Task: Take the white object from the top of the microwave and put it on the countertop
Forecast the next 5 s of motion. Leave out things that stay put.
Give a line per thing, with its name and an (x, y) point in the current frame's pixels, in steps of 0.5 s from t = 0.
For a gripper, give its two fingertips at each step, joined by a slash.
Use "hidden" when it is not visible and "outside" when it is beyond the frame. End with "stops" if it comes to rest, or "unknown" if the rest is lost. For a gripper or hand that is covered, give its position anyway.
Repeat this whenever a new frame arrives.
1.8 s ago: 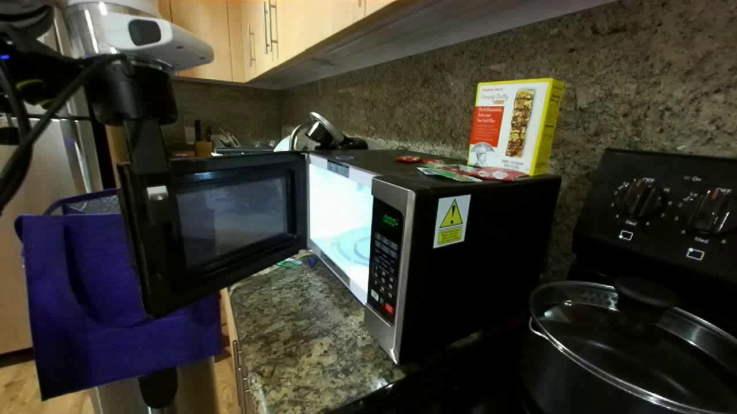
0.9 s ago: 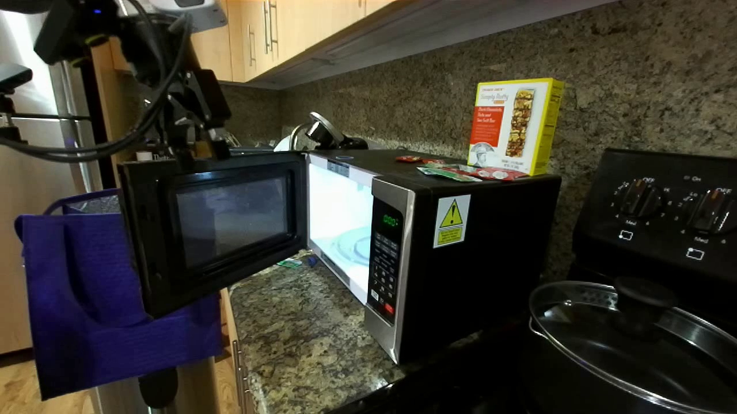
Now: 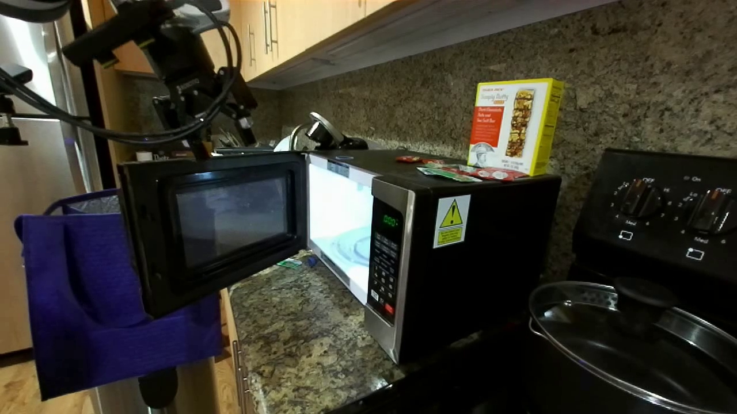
gripper: (250, 146)/(208, 160) (282, 150)/(235, 167) (299, 118)/(257, 137) (302, 123)/(261, 141) (315, 138)/(276, 154) (330, 145)/(291, 160) (340, 157)/(301, 171) (343, 159)/(308, 171) (342, 158)/(326, 164) (336, 158)/(331, 160) (324, 151)/(320, 152)

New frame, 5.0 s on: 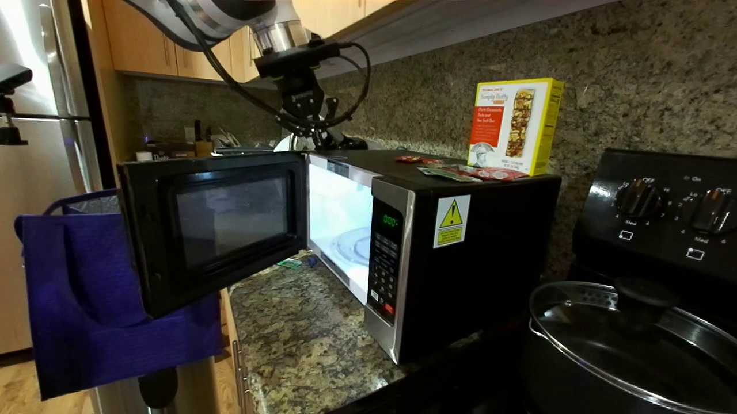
small white object: (337, 159) (337, 159) (337, 159) (337, 159) (337, 159) (337, 159) (337, 159) (335, 159) (327, 161) (315, 164) (298, 171)
gripper: (324, 151)/(320, 152) (295, 112)/(289, 114) (303, 120)/(277, 130) (318, 138)/(278, 152) (333, 154)/(294, 167) (348, 157)/(312, 170) (348, 157)/(329, 164) (344, 157)/(329, 162) (339, 157)/(328, 161) (315, 164)/(311, 165) (299, 171)/(295, 171)

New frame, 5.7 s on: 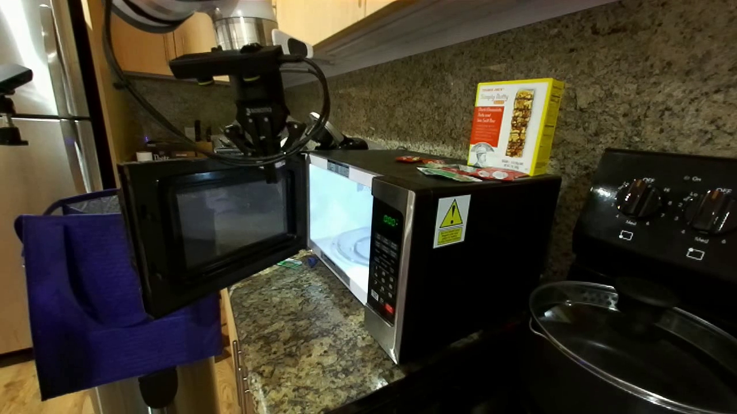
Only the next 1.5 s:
small white object: (273, 182) (261, 213) (260, 233) (276, 244)
gripper: (278, 183)/(274, 183) (262, 215)/(258, 215) (264, 231)/(260, 229) (279, 244)/(263, 237)

